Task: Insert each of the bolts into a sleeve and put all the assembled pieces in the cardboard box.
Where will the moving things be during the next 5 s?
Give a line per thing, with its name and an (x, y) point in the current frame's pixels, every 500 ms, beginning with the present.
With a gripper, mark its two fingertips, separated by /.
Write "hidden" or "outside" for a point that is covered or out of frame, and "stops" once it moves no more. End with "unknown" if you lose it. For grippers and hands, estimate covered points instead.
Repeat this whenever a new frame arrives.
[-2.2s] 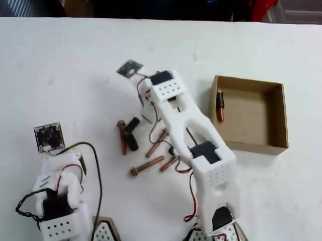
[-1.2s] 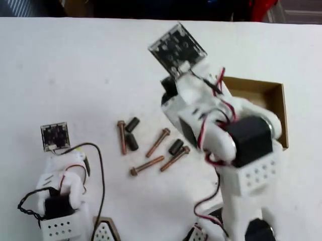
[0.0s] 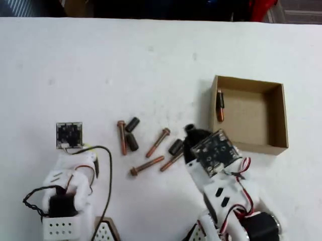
black sleeve: (191, 132) (203, 126) (205, 123) (203, 119) stops
left gripper: (80, 145)/(85, 144) (83, 141)/(87, 140) (81, 139)/(85, 138) (91, 136)/(95, 135) (106, 133)/(113, 133) (111, 131)/(122, 131) (114, 130)/(126, 129) (116, 130)/(128, 130) (117, 131)/(130, 131) (117, 132)/(128, 132) (117, 132)/(125, 132)
right gripper: (187, 136)/(197, 130) (198, 129)/(208, 125) (199, 124)/(210, 122) (197, 119)/(208, 117) stops

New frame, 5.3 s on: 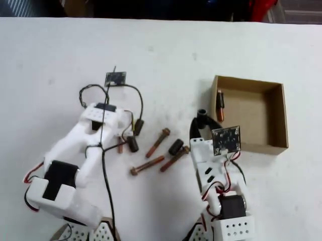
black sleeve: (202, 118) (187, 119) (172, 120) (157, 123) (142, 127) stops
copper bolt: (120, 136) (107, 126) (95, 116) (85, 105) (77, 91) (97, 91) (117, 91) (130, 92) (135, 94) (139, 96) (141, 101)
left gripper: (117, 132)/(123, 133) (105, 123)/(111, 123) (92, 115)/(99, 114) (81, 104)/(89, 103) (73, 90)/(83, 89) (93, 91)/(103, 90) (113, 91)/(123, 90) (126, 92)/(137, 92) (131, 94)/(141, 94) (135, 96)/(145, 97) (137, 101)/(147, 102)
right gripper: (196, 119)/(207, 117) (181, 120)/(192, 117) (166, 122)/(177, 118) (151, 125)/(162, 119) (135, 131)/(147, 123) stops

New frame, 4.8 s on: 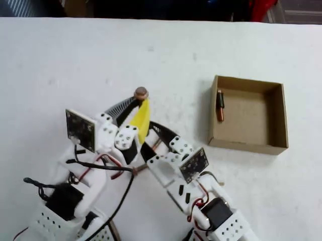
black sleeve: (143, 128) hidden hidden (141, 129) (141, 130) (142, 131) (147, 129) (165, 124) (188, 117) (200, 104) (209, 92)
copper bolt: (141, 97) (140, 106) (138, 114) (139, 117) (140, 123) (141, 127) (146, 127) (165, 123) (188, 116) (200, 102) (209, 93)
left gripper: (137, 97)/(147, 98) (136, 106)/(146, 107) (134, 114)/(146, 115) (134, 115)/(154, 119) (131, 110)/(153, 115) (114, 100)/(136, 103) (84, 93)/(98, 94) (72, 107)/(75, 107) (78, 124)/(82, 124) (80, 130)/(84, 130) (74, 129)/(77, 129)
right gripper: (137, 131)/(149, 123) (136, 131)/(148, 123) (136, 132)/(148, 124) (135, 132)/(148, 124) (135, 132)/(147, 125) (135, 132)/(147, 125) (140, 129)/(151, 123) (159, 124)/(170, 119) (181, 117)/(193, 114) (194, 106)/(206, 102) (204, 94)/(215, 92)

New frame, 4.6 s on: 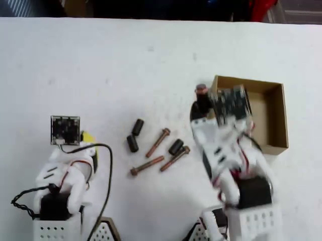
black sleeve: (203, 102) (211, 89) hidden hidden hidden (231, 103) hidden (228, 102) stops
copper bolt: (203, 99) (211, 91) (229, 98) (235, 107) (232, 109) (231, 107) hidden (228, 108) stops
left gripper: (80, 131)/(85, 131) (72, 129)/(75, 129) (76, 136)/(80, 135) (77, 132)/(81, 131) (78, 132)/(82, 131) (78, 133)/(82, 132) (78, 133)/(82, 132) (73, 133)/(77, 133) (68, 141)/(72, 140) (66, 143)/(70, 142) (62, 147)/(66, 146)
right gripper: (196, 103)/(208, 100) (206, 92)/(216, 90) (225, 94)/(234, 94) (231, 101)/(240, 101) (227, 101)/(240, 101) (221, 94)/(234, 92) (192, 95)/(205, 90) (166, 135)/(179, 127) (140, 144)/(152, 134) (129, 147)/(140, 137) (124, 147)/(136, 138)

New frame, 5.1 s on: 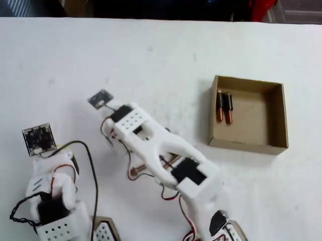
black sleeve: hidden (134, 143) (134, 142) hidden (190, 115) (195, 120) (203, 128) (209, 130) (213, 128) (225, 127) (228, 129)
left gripper: (61, 148)/(65, 147) (59, 147)/(63, 146) (59, 147)/(63, 146) (58, 147)/(62, 146) (73, 145)/(77, 144) (85, 145)/(89, 145) (94, 147)/(99, 148) (112, 144)/(116, 146) (134, 138)/(139, 141) (151, 131)/(159, 137) (153, 131)/(165, 138)
right gripper: (124, 147)/(136, 138) (129, 145)/(137, 139) (128, 143)/(137, 138) (136, 128)/(145, 122) (170, 122)/(182, 116) (189, 123)/(201, 119) (197, 130)/(209, 126) (202, 130)/(215, 128) (207, 127)/(219, 127) (219, 126)/(231, 128) (221, 127)/(234, 129)

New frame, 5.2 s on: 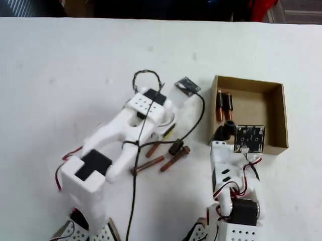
black sleeve: (228, 130) (228, 130) (227, 130) (226, 130) (209, 129) (188, 128) (167, 126) (156, 127) (147, 129) (146, 129) (149, 128)
copper bolt: (158, 143) (158, 143) (158, 141) (159, 140) (148, 133) (134, 126) (120, 118) (124, 105) (133, 90) (137, 87) (137, 91)
left gripper: (154, 131)/(167, 138) (157, 134)/(170, 143) (158, 135)/(168, 142) (159, 135)/(166, 140) (148, 128)/(154, 132) (134, 118)/(140, 122) (120, 109)/(127, 112) (122, 98)/(131, 101) (129, 86)/(140, 89) (132, 84)/(144, 86) (132, 87)/(145, 90)
right gripper: (222, 128)/(234, 130) (222, 128)/(234, 130) (221, 128)/(233, 130) (220, 128)/(232, 130) (202, 128)/(215, 128) (181, 127)/(194, 125) (160, 127)/(172, 122) (149, 129)/(161, 122) (141, 131)/(153, 124) (139, 132)/(152, 124) (142, 131)/(154, 123)

